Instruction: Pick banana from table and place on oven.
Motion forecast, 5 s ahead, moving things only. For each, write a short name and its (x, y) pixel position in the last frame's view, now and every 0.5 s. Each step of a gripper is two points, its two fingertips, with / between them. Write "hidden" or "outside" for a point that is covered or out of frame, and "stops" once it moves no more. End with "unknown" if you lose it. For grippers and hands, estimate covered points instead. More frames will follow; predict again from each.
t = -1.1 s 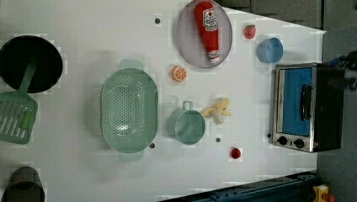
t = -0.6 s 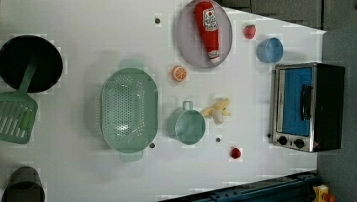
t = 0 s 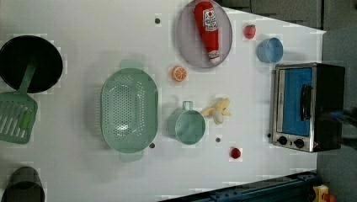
peeled toy banana: (217, 110) (217, 110) (217, 110) (217, 110) (217, 110) (221, 107) (250, 102) (298, 95) (339, 100) (353, 102) (350, 106)
black robot gripper: (325, 116)/(338, 140) (255, 112)/(273, 129) (236, 103)/(251, 119) (222, 104)/(236, 118) (208, 109)/(221, 120) (212, 108)/(223, 116) (240, 103)/(252, 111) (288, 95)/(303, 105) (330, 99)/(344, 109) (344, 99)/(355, 109) (345, 99)/(355, 112)

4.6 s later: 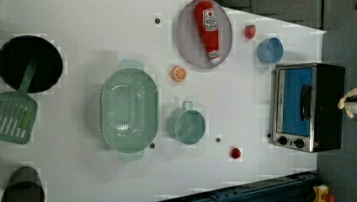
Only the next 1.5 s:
peeled toy banana: (354, 103) (349, 108) (345, 113) (340, 118)
black robot gripper: (345, 100)/(355, 110) (345, 99)/(355, 113) (346, 99)/(355, 116) (347, 98)/(355, 119)

